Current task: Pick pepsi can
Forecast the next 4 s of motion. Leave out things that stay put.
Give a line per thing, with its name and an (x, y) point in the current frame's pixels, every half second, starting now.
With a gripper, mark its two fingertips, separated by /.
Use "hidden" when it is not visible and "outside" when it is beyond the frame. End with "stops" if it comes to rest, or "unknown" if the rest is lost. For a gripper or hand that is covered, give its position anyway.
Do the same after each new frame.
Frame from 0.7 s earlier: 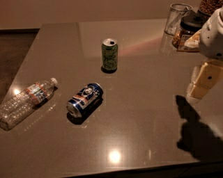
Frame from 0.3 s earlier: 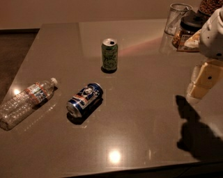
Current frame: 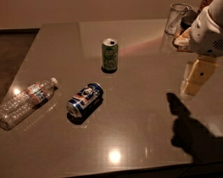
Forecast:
blue Pepsi can: (85, 100) (85, 100) (85, 100) (85, 100) (85, 100) (85, 100) (85, 100) (89, 98) (94, 95)
robot gripper: (175, 43)/(185, 98) (150, 43)/(167, 94) (124, 46)/(149, 95) (102, 59)/(133, 106) (89, 71)/(121, 112) (82, 82)/(111, 117) (74, 93)/(101, 122) (81, 90)/(100, 111) (87, 88)/(99, 101)

